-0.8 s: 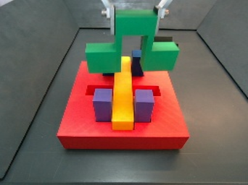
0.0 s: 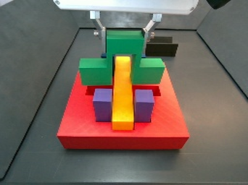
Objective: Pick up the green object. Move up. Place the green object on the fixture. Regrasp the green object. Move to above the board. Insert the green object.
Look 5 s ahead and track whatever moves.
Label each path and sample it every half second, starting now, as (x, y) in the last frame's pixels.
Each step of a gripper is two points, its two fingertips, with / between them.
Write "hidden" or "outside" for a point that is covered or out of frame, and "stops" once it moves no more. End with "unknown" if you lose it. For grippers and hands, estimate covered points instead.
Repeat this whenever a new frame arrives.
green arch-shaped block: (123, 61) (129, 63) (129, 63) (127, 67) (124, 71) (125, 70) (126, 69) (126, 69) (124, 69) (123, 69) (126, 70)
gripper: (133, 51)/(113, 50) (139, 52)/(119, 51) (140, 52)/(120, 52) (135, 53)/(115, 53) (134, 62)/(115, 61) (138, 62)/(119, 61) (137, 60)/(119, 59) (135, 60)/(117, 59) (138, 60)/(119, 59) (135, 61)/(117, 59) (136, 61)/(117, 60)

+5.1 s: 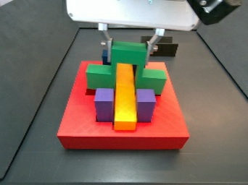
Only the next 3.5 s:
green arch-shaped block: (127, 71) (127, 71) (126, 73) (126, 73) (125, 73) (124, 74) (125, 78) (126, 83)
gripper: (137, 61)/(118, 60) (137, 62)/(119, 60) (137, 62)/(118, 61) (137, 63)/(118, 62) (136, 64)/(117, 62) (134, 66)/(115, 65) (137, 69)/(118, 67) (134, 79)/(117, 78)

